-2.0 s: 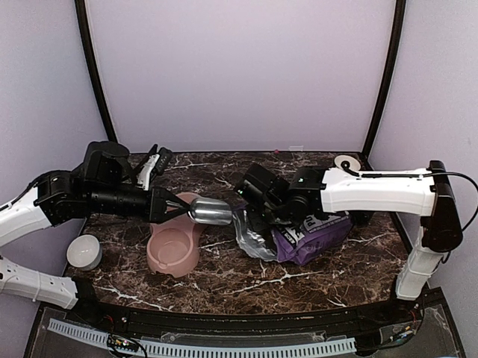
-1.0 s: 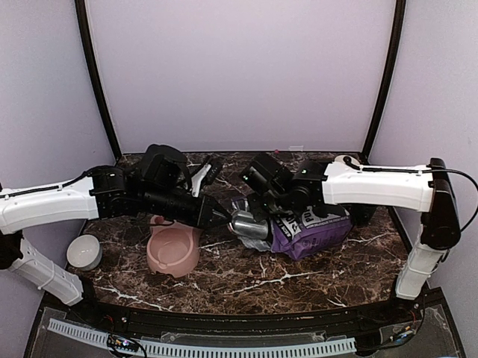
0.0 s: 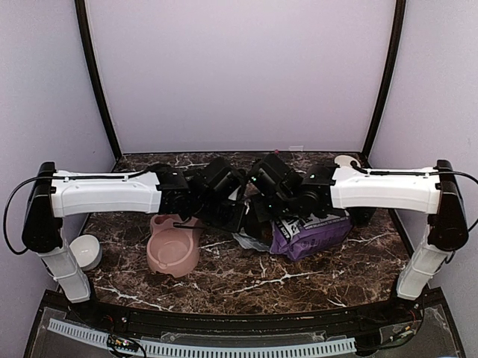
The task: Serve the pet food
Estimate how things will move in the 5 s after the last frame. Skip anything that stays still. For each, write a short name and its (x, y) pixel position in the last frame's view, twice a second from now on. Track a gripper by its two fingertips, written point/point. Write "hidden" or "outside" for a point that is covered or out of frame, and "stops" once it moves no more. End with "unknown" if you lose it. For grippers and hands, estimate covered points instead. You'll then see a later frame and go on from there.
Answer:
metal scoop: (260, 225) (261, 227) (263, 231) (264, 235) (265, 235) (269, 234) (266, 238) (265, 241) stops
robot's left gripper: (240, 222)/(242, 223) (241, 230)/(243, 230) (249, 236)/(251, 236) (251, 242)/(253, 241) (251, 242)/(253, 241) (261, 240)/(263, 240) (254, 243)/(256, 242) (252, 242)/(253, 241) (249, 242)/(251, 241) (247, 241)/(249, 241) (244, 240)/(246, 240)
robot's right gripper: (263, 203)/(263, 203) (261, 206)/(261, 206) (262, 212)/(262, 212) (265, 223)/(265, 223) (265, 223)/(265, 223) (266, 223)/(266, 223) (267, 222)/(267, 222) (268, 221)/(268, 221) stops

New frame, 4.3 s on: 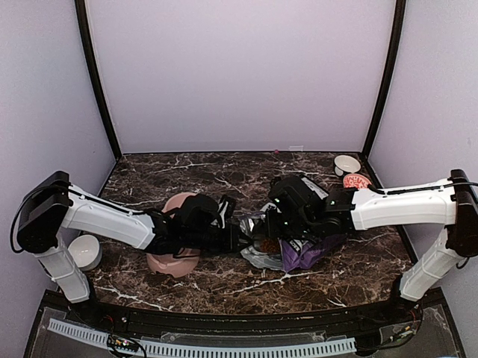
metal scoop: (264, 242) (263, 241) (262, 240) (260, 239) (258, 240) (255, 233) (251, 223) (247, 214) (243, 203) (246, 192) (218, 176)
robot's left gripper: (249, 242)/(251, 241) (244, 240)/(246, 240) (244, 240)/(246, 240) (238, 236)/(239, 236) (236, 239)/(237, 238) (236, 235)/(236, 234) (232, 225)/(233, 225) (224, 215)/(224, 215) (219, 204)/(219, 203) (221, 194)/(222, 193) (195, 181)/(196, 180)
robot's right gripper: (269, 221)/(269, 221) (269, 220)/(269, 220) (270, 218)/(270, 218) (271, 216)/(271, 216) (273, 213)/(273, 213) (277, 207)/(277, 207) (279, 203)/(279, 203) stops

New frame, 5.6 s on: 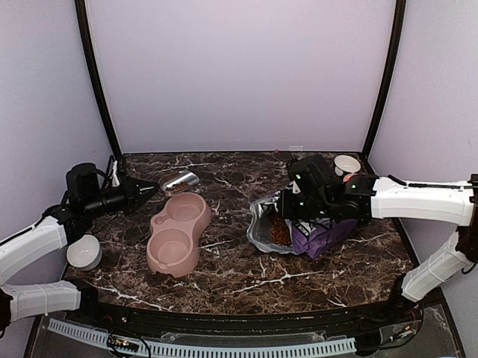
metal scoop: (178, 183) (165, 195) (165, 202) (163, 201) (165, 203) (165, 204) (166, 205) (166, 204) (169, 202) (182, 206) (208, 219)
robot's left gripper: (158, 187)/(159, 186) (147, 198)/(148, 197) (148, 207)/(149, 206) (147, 203)/(148, 202) (151, 203)/(152, 202) (152, 203)/(153, 202) (153, 203)/(155, 202) (155, 203)/(157, 203) (155, 197)/(157, 196) (163, 202)/(164, 202) (189, 215)/(189, 215)

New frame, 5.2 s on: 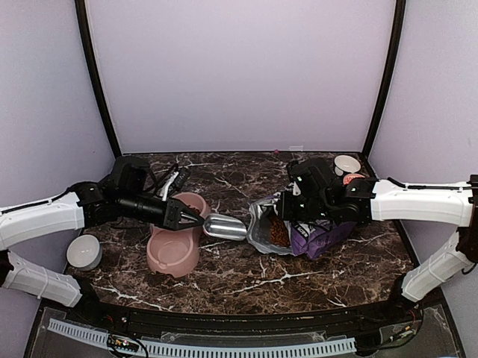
metal scoop: (223, 227) (240, 227) (263, 230) (270, 234) (269, 236) (254, 230) (252, 229) (254, 230) (256, 230) (258, 231) (260, 232)
robot's left gripper: (202, 222)/(203, 222) (220, 221)/(221, 222) (247, 223)/(249, 223) (255, 228)/(256, 229) (256, 230)/(258, 230) (234, 226)/(236, 226) (235, 229)/(237, 229) (242, 231)/(243, 231) (245, 234)/(246, 233) (248, 234)/(250, 234) (255, 235)/(256, 234)
robot's right gripper: (279, 205)/(279, 205) (279, 205)/(279, 205) (278, 206)/(278, 206) (276, 209)/(276, 209) (275, 211)/(275, 211) (255, 208)/(255, 208) (257, 208)/(257, 208) (257, 208)/(257, 208) (258, 208)/(258, 208) (261, 209)/(261, 209) (262, 211)/(262, 211)

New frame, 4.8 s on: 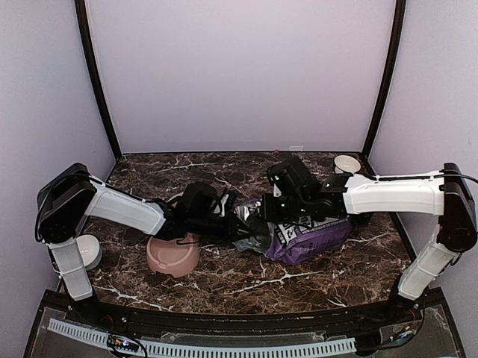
metal scoop: (259, 231) (261, 232) (262, 233) (264, 232) (259, 231) (251, 229) (244, 224) (239, 218) (237, 209) (235, 199) (234, 189)
robot's left gripper: (251, 235)/(253, 234) (258, 233)/(259, 233) (255, 234)/(256, 233) (250, 230)/(251, 229) (241, 229)/(242, 228) (229, 228)/(230, 227) (222, 225)/(223, 224) (217, 219)/(217, 219) (214, 207)/(214, 206) (214, 198)/(214, 197) (211, 194)/(211, 193)
robot's right gripper: (262, 210)/(262, 210) (264, 210)/(264, 210) (267, 210)/(267, 210) (269, 210)/(269, 210) stops

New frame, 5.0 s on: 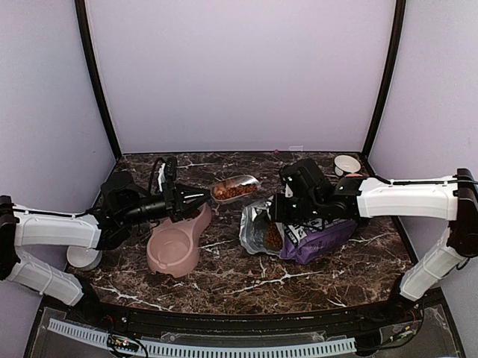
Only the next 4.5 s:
metal scoop: (234, 189) (204, 182) (187, 189) (177, 195) (171, 198) (172, 198) (171, 200) stops
robot's left gripper: (210, 193)/(210, 192) (178, 182)/(178, 181) (168, 196)/(168, 195) (159, 199)/(160, 198) (154, 201)/(155, 200) (157, 201)/(158, 200) (154, 202)/(155, 201) (153, 203)/(154, 202) (153, 204)/(154, 203) (153, 200)/(154, 199)

